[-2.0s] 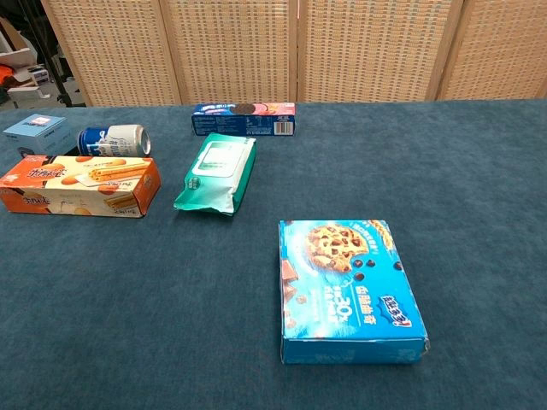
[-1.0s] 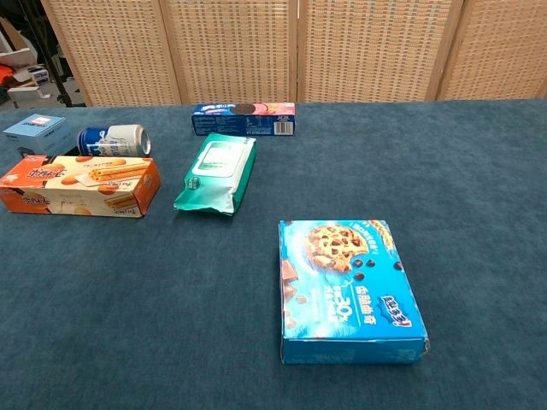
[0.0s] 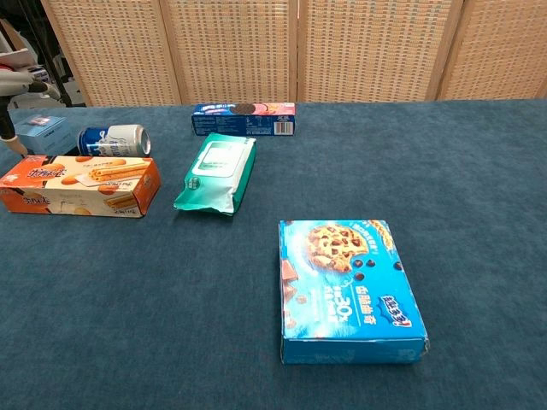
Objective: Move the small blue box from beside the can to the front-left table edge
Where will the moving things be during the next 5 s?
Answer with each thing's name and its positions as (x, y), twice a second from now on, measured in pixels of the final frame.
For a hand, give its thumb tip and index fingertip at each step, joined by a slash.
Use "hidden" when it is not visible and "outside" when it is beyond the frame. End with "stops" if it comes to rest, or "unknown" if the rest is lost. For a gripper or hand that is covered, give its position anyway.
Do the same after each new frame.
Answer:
small light blue box: (40, 138) (37, 132) (30, 107) (4, 148) (1, 233) (4, 250) (5, 263) (5, 263) (4, 264) hidden hidden
five-fingered robot hand: (26, 154)/(59, 97) (31, 147)/(48, 106) (20, 111)/(35, 67) outside outside outside outside (0, 218)/(19, 177) outside outside outside

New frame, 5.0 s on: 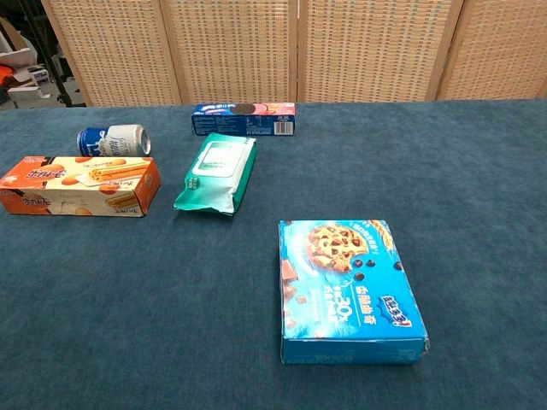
small light blue box: hidden (3, 255) (5, 255) (5, 255) (5, 255) (5, 254) (5, 252) (6, 244) (28, 261) (17, 309) hidden
five-fingered robot hand: outside outside outside outside (0, 220)/(5, 177) outside (0, 232)/(9, 197) (0, 228)/(12, 201) (17, 238)/(48, 219) (4, 272)/(33, 273) outside

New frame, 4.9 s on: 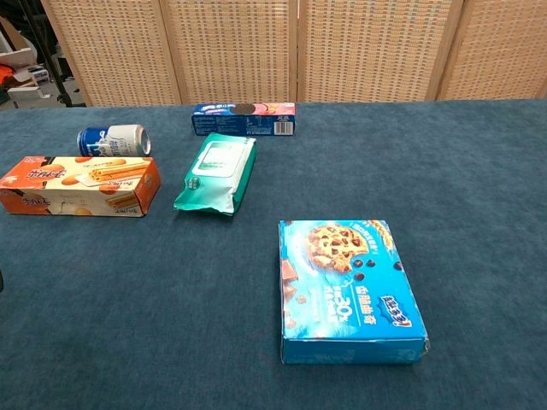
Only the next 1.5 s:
five-fingered robot hand: outside outside (0, 231)/(41, 201) (0, 201)/(25, 156)

